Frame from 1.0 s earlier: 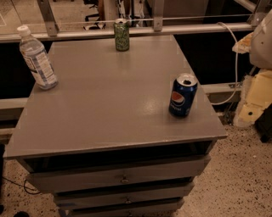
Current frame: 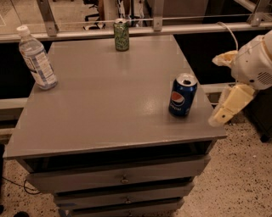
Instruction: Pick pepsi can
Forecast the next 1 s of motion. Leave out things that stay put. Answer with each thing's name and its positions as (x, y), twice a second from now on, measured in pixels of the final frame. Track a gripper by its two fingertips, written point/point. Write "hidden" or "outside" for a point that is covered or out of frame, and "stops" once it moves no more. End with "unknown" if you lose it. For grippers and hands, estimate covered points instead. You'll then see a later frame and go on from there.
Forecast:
white robot gripper with yellow fingers: (213, 61)/(212, 123) (200, 62)/(193, 111) (190, 64)/(181, 98)

